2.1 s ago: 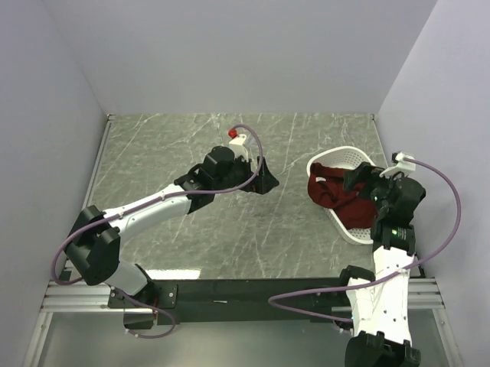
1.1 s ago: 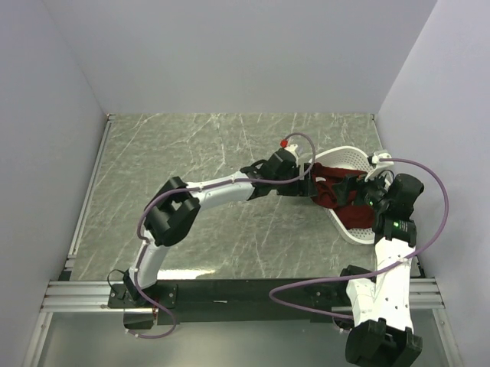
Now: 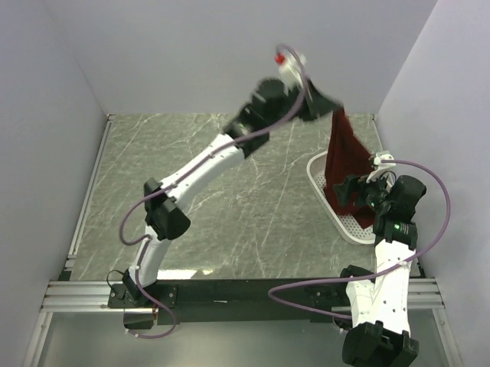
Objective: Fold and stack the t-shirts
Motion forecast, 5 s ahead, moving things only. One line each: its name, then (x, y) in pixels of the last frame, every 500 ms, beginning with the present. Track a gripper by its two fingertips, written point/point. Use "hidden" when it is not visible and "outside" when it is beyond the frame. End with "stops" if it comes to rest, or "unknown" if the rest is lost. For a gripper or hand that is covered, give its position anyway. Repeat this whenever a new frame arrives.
dark red t-shirt: (350, 173) (255, 152) (195, 198) (198, 210) stops
white perforated basket: (349, 195) (349, 195) (349, 195) (349, 195) (356, 194) (365, 192) (355, 151) (359, 141) stops
robot's left gripper: (339, 105)/(339, 105) (220, 49)/(220, 49) (237, 190)/(252, 189) (174, 164)/(203, 166) (153, 183)/(182, 182) (150, 182)/(180, 181) (148, 181)/(178, 180) (149, 182)/(179, 180) (166, 183)/(194, 186) (214, 187)/(233, 185) (238, 190)/(254, 180)
robot's right gripper: (334, 185)/(357, 179) (335, 184)/(358, 179) (335, 185)/(357, 179) (332, 191)/(353, 185) (315, 204)/(332, 194) (330, 205)/(332, 204) (321, 150)/(322, 150) (331, 138)/(332, 138) (318, 146)/(332, 143) (293, 192)/(300, 181) (302, 186)/(310, 177)

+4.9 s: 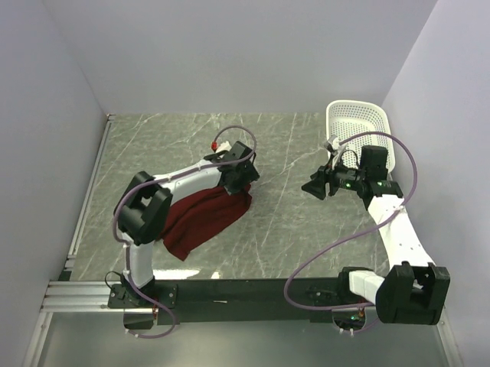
dark red t-shirt: (198, 210) (198, 210) (230, 177) (302, 103) (286, 151) (273, 205) (269, 218) stops
robot's left gripper: (239, 189)/(255, 179) (239, 190)/(249, 184) (248, 176)/(248, 176) (270, 55)/(270, 55) (226, 194)/(226, 194) (195, 214)/(211, 209) (192, 231)/(207, 225) (193, 230)/(205, 223) (195, 241)/(205, 233) (196, 243)/(207, 235) (197, 246)/(207, 237)
robot's right gripper: (302, 187)/(310, 177) (305, 185)/(313, 175) (307, 184)/(315, 175) (313, 181)/(322, 172) (320, 182)/(329, 172) (283, 211)/(286, 196) (278, 229)/(279, 214) (276, 233)/(275, 220) (275, 227)/(274, 223) (286, 222)/(286, 212) (285, 228)/(284, 218)

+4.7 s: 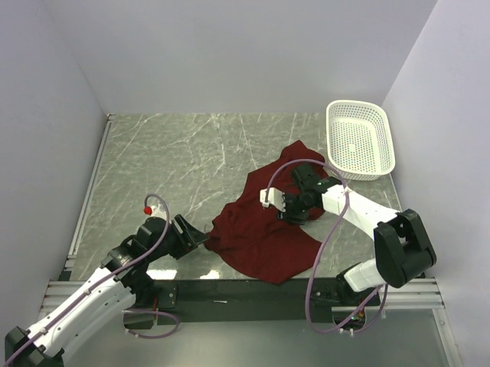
dark red t-shirt: (269, 216) (269, 216) (269, 216) (269, 216) (272, 216) (276, 218) (276, 214) (264, 188) (245, 159) (229, 200) (217, 217)
robot's left gripper: (197, 245)/(207, 237) (197, 246)/(208, 238) (197, 247)/(208, 238) (198, 246)/(208, 238) (203, 250)/(211, 243) (214, 264)/(224, 259) (226, 256)/(229, 255) (203, 152)/(203, 152) (177, 97)/(177, 97) (162, 178)/(162, 178) (124, 176)/(139, 165)
robot's right gripper: (288, 223)/(288, 213) (284, 228)/(283, 222) (283, 225)/(283, 223) (281, 224)/(281, 222) (282, 191)/(282, 191) (285, 170)/(285, 170) (287, 169)/(287, 169) (295, 148)/(295, 148) (298, 164)/(298, 164) (228, 247)/(228, 247) (203, 263)/(195, 246)

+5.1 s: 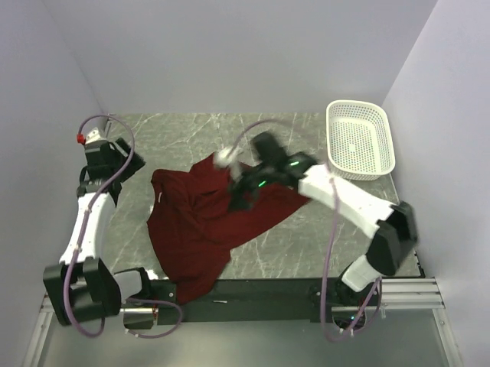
dark red t-shirt: (214, 220) (214, 220) (216, 220) (220, 222) (225, 224) (225, 224) (225, 224) (225, 224) (225, 229) stops
robot's left gripper: (125, 171)/(142, 158) (196, 174)/(210, 170) (178, 188)/(195, 187) (182, 187)/(199, 186) (228, 154)/(242, 153) (242, 176)/(253, 172) (239, 176)/(239, 176) (236, 173)/(247, 168) (233, 180)/(233, 180) (207, 234)/(216, 229) (186, 220)/(198, 211)
robot's right gripper: (226, 211)/(226, 195) (291, 197)/(301, 191) (298, 192)/(299, 192) (320, 225)/(321, 223) (302, 216)/(309, 206) (302, 202)/(310, 195) (304, 199)/(312, 193) (305, 199)/(313, 192) (305, 200)/(313, 193) (290, 210)/(296, 201) (228, 188)/(232, 181)

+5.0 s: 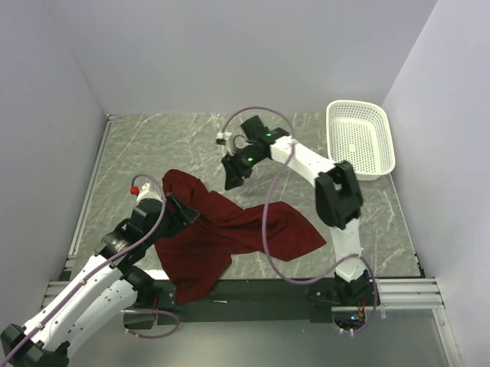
dark red t-shirt: (225, 232) (224, 232) (224, 233) (223, 233) (223, 233) (223, 233) (223, 233) (227, 226) (231, 221) stops
robot's left gripper: (185, 221)/(197, 212) (179, 222)/(191, 214) (179, 222)/(191, 213) (171, 222)/(181, 213) (172, 222)/(183, 213) (167, 224)/(175, 213) (166, 225)/(174, 214) (166, 224)/(174, 214) (170, 222)/(179, 211) (187, 194)/(196, 190) (212, 188)/(219, 185)
robot's right gripper: (225, 189)/(229, 182) (218, 198)/(218, 198) (228, 180)/(228, 180) (232, 262)/(230, 249) (234, 239)/(233, 228) (218, 249)/(220, 239) (215, 255)/(216, 248) (244, 176)/(244, 176) (270, 146)/(284, 136) (264, 187)/(273, 179) (271, 186)/(279, 178)

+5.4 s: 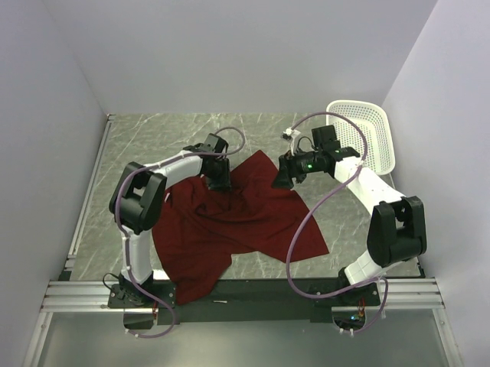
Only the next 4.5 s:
dark red t-shirt: (232, 220) (232, 220) (232, 220) (232, 220) (232, 220) (231, 219) (228, 214) (220, 203) (216, 200) (216, 202)
robot's left gripper: (224, 191)/(231, 190) (218, 192)/(229, 192) (207, 208)/(215, 207) (208, 210)/(216, 209) (212, 208)/(212, 208) (191, 172)/(191, 172) (169, 120)/(169, 120) (158, 102)/(158, 102) (151, 114)/(161, 106) (143, 171)/(155, 159)
robot's right gripper: (272, 185)/(279, 178) (273, 184)/(281, 177) (274, 184)/(282, 176) (276, 183)/(284, 176) (277, 182)/(284, 175) (277, 182)/(285, 175) (277, 183)/(285, 177) (278, 185)/(285, 180) (282, 182)/(292, 178) (293, 208)/(303, 201)

